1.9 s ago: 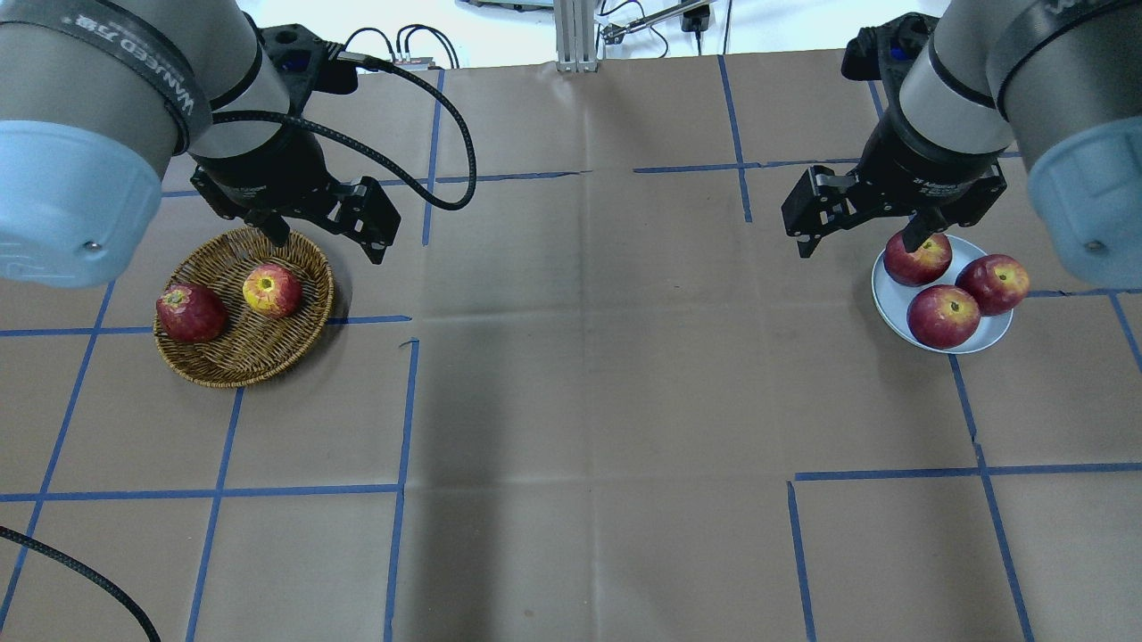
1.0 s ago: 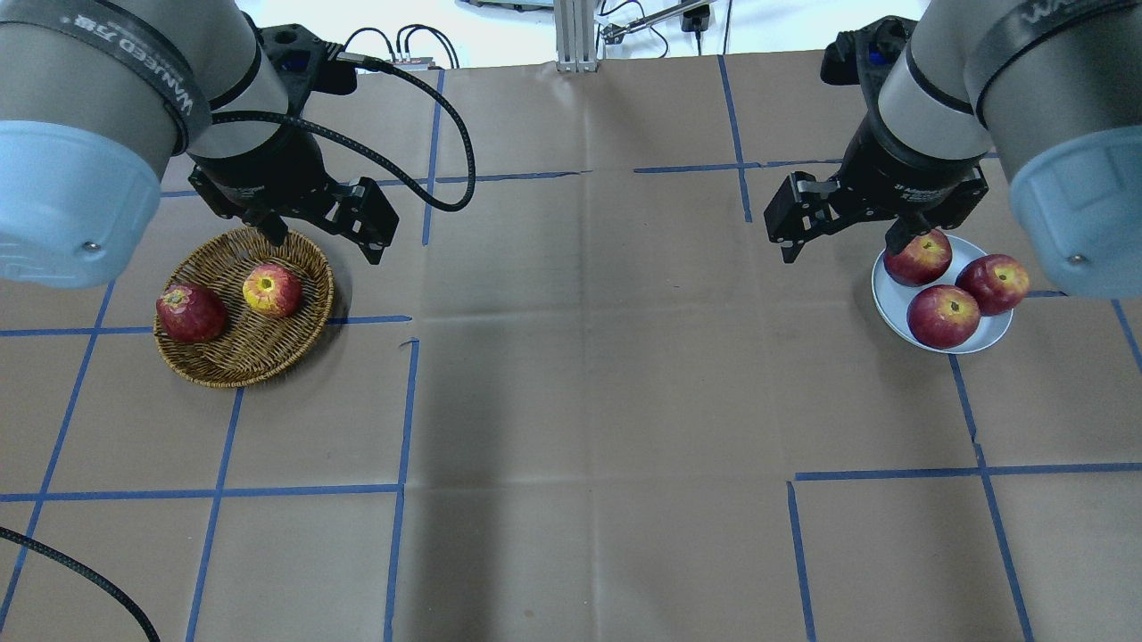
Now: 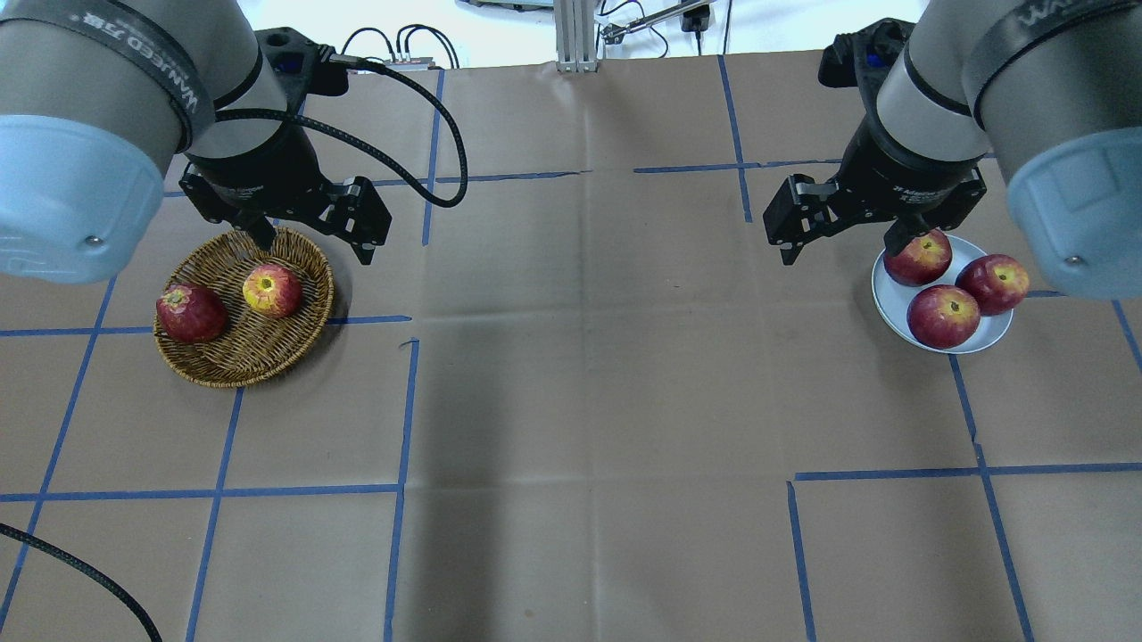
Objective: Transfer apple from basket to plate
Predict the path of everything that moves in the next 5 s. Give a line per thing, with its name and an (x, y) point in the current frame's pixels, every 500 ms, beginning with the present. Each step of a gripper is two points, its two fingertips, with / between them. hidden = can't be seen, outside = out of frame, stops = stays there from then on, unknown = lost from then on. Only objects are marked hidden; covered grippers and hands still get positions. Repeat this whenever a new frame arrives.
yellow-red apple: (271, 291) (271, 291) (271, 291) (271, 291) (271, 291) (271, 291) (271, 291) (271, 291) (267, 291) (267, 285) (294, 259)
robot's left gripper: (284, 245)/(373, 256) (282, 263)/(371, 268) (263, 270)/(341, 282) (235, 283)/(301, 299) (240, 275)/(299, 292) (245, 258)/(301, 276) (253, 265)/(308, 282) (258, 276)/(311, 293) (259, 285)/(310, 300) (268, 286)/(307, 297) (294, 260)/(331, 269)

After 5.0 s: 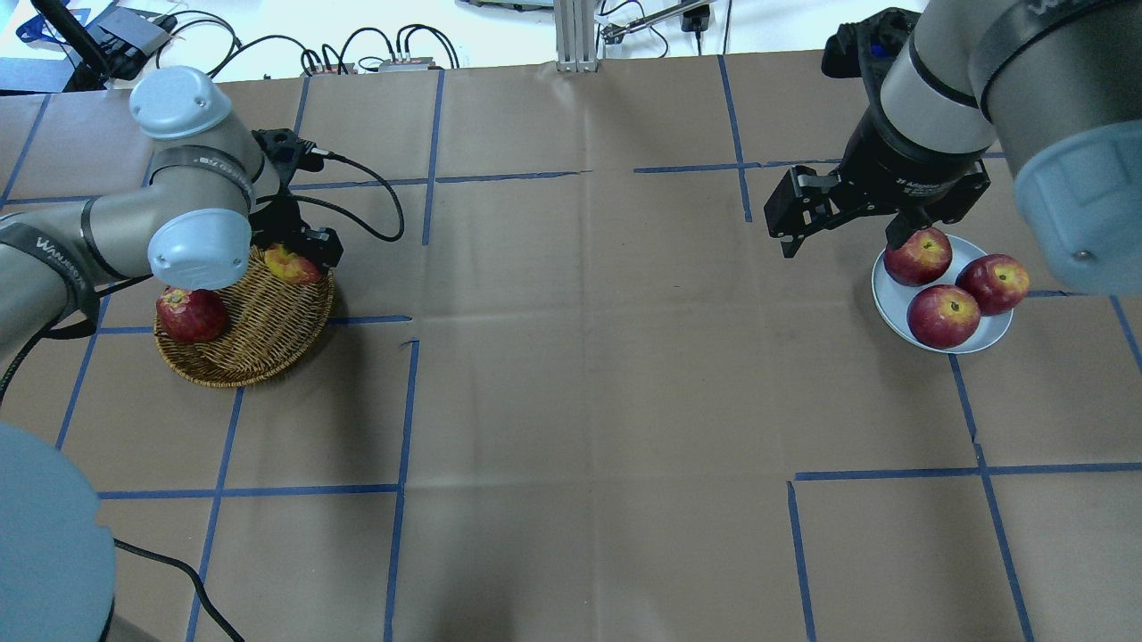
yellow-red apple: (294, 259) (411, 241) (497, 258) (578, 275) (581, 286) stops
robot's left gripper: (295, 259)/(332, 268) (407, 240)/(448, 244) (517, 252)/(556, 254) (564, 272)/(601, 275) (566, 284)/(604, 287) (564, 288)/(606, 292) (555, 277)/(616, 282) (506, 224)/(576, 228) (348, 195)/(434, 206) (262, 196)/(355, 209) (266, 203)/(356, 215)
robot's right gripper: (791, 247)/(888, 240) (790, 244)/(887, 238) (790, 240)/(886, 234) (790, 241)/(886, 234) (790, 241)/(886, 234) (790, 241)/(886, 234) (790, 243)/(886, 236) (791, 243)/(887, 236) (796, 240)/(892, 233) (760, 206)/(853, 202) (621, 189)/(704, 187)

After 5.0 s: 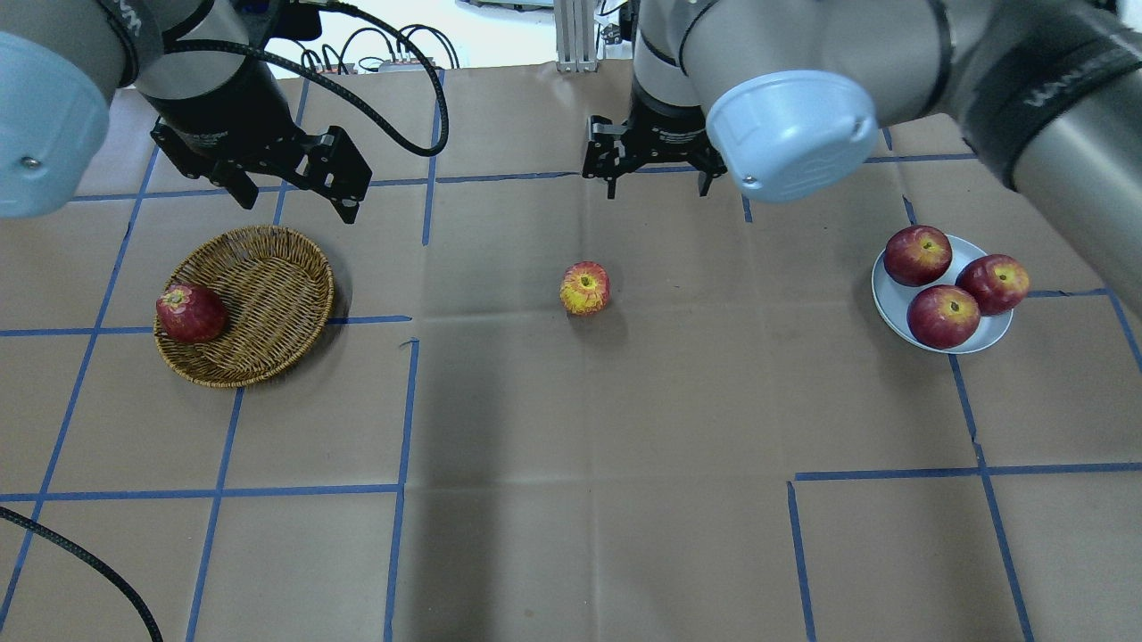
yellow-red apple: (585, 287) (585, 287) (585, 287) (585, 284) (584, 280) (583, 276) (740, 247) (897, 218) (998, 233) (1002, 250) (989, 256)
robot's left gripper: (266, 203)/(356, 215) (269, 204)/(358, 216) (272, 204)/(360, 215) (297, 195)/(383, 198) (287, 204)/(373, 205) (268, 198)/(357, 202) (272, 203)/(360, 208) stops
robot's right gripper: (620, 189)/(703, 187) (569, 222)/(642, 221) (569, 249)/(634, 248) (570, 269)/(631, 269) (569, 276)/(625, 275) (575, 264)/(612, 263) (651, 221)/(693, 218) (851, 196)/(895, 187) (987, 229)/(1026, 217) (977, 245)/(1013, 235) (966, 251)/(1002, 241)

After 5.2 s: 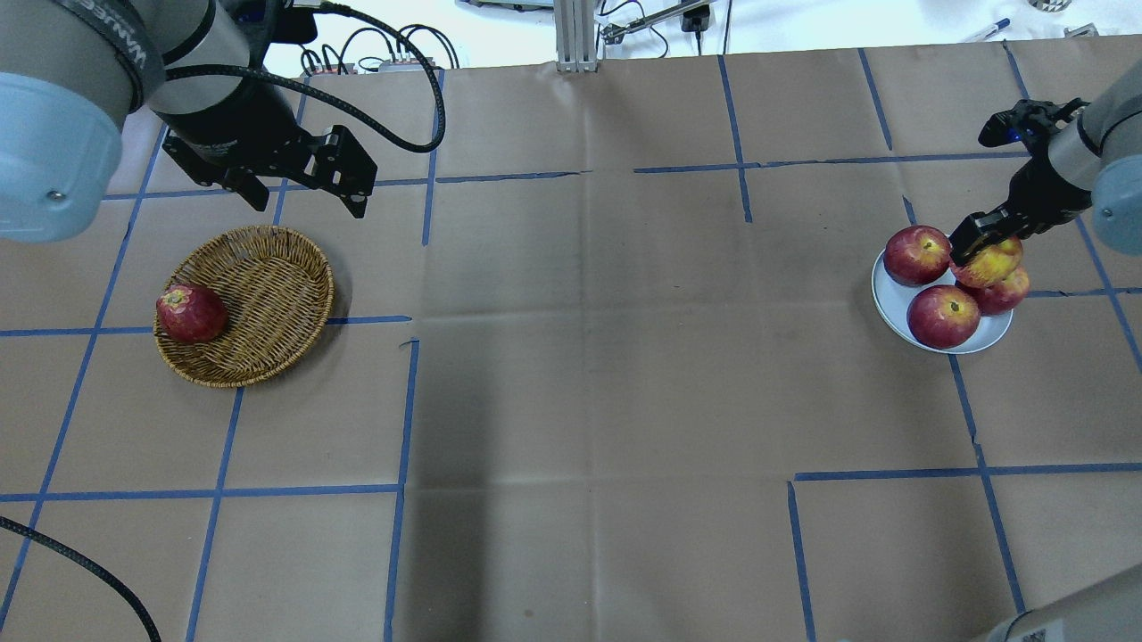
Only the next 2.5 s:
robot's right gripper: (964, 252)/(999, 242) (958, 252)/(1007, 239) (950, 228)/(1013, 206) (920, 223)/(997, 204) (831, 248)/(926, 237) (807, 259)/(909, 251)

